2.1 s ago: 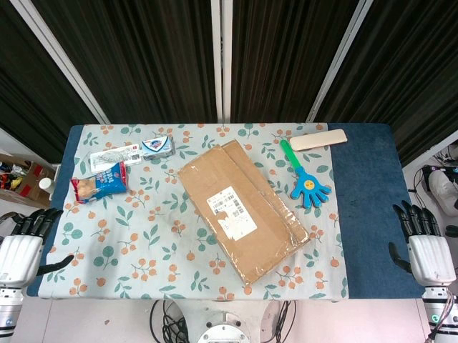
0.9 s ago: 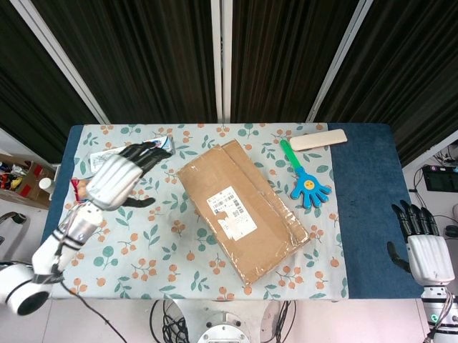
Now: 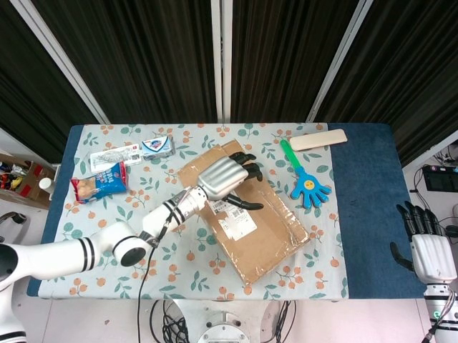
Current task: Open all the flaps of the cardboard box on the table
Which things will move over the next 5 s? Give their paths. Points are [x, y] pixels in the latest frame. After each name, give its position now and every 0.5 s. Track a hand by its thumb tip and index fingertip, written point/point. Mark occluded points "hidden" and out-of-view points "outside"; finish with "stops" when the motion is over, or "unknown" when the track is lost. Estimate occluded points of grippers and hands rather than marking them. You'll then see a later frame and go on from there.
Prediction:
brown cardboard box: [243, 212] [243, 212] [240, 213] [240, 214] [238, 216] [235, 218] [238, 214] stops
left hand: [263, 207]/[261, 179] [265, 210]/[259, 185] [263, 212]/[251, 189] [254, 212]/[238, 190] [215, 207]/[199, 191] [167, 202]/[157, 191] [111, 206]/[111, 181] [71, 222]/[74, 188] [64, 233]/[67, 200] stops
right hand: [392, 242]/[397, 204] [394, 242]/[400, 204] [395, 241]/[401, 202] [392, 240]/[398, 201] [382, 238]/[386, 200] [375, 235]/[377, 197] [343, 227]/[330, 193] [272, 241]/[255, 221] [233, 257]/[222, 243] [230, 255]/[217, 237] [233, 248]/[221, 231]

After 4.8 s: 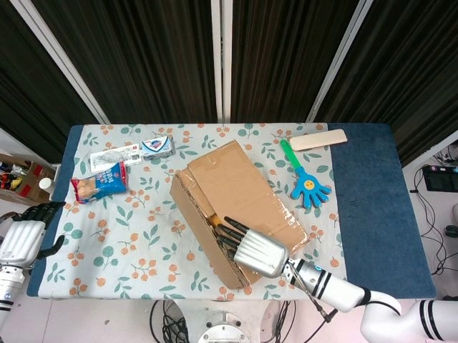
brown cardboard box: [238, 214] [244, 212] [244, 212] [252, 206] [270, 195] [259, 209] [256, 212] [256, 212] [255, 212] [248, 202] [255, 212]
left hand: [64, 236]/[65, 203] [67, 235]/[70, 203] [73, 235]/[77, 203] [79, 236]/[85, 204] [89, 235]/[97, 204] [86, 235]/[91, 201] [76, 239]/[75, 202] [62, 238]/[59, 201] [58, 240]/[54, 202] [52, 243]/[48, 207] [64, 242]/[62, 206]
right hand: [230, 254]/[218, 237] [239, 238]/[229, 220] [269, 214]/[260, 192] [300, 198]/[292, 175] [343, 185]/[341, 160] [348, 196]/[329, 165] [296, 208]/[272, 167] [249, 196]/[231, 158] [230, 166]/[203, 124] [212, 127]/[189, 85] [213, 154]/[185, 124]

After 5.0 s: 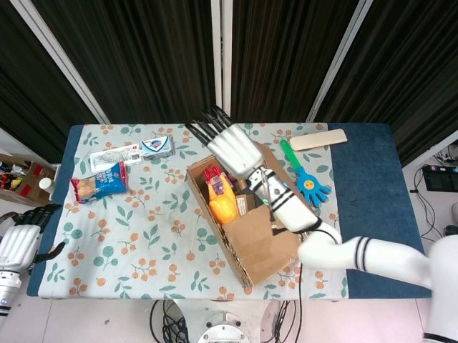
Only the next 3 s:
brown cardboard box: [255, 212] [255, 212] [255, 212] [258, 216] [258, 218] [263, 224] [262, 223]
left hand: [64, 242]/[62, 206] [70, 242]/[69, 206] [67, 244]/[65, 207] [72, 243]/[71, 207] [80, 244]/[80, 207] [87, 245]/[89, 208] [85, 247]/[86, 210]
right hand: [213, 154]/[185, 124] [255, 192]/[259, 174] [254, 207]/[255, 185] [263, 211]/[261, 185] [273, 222]/[271, 190] [313, 266]/[308, 226] [375, 262]/[343, 222]

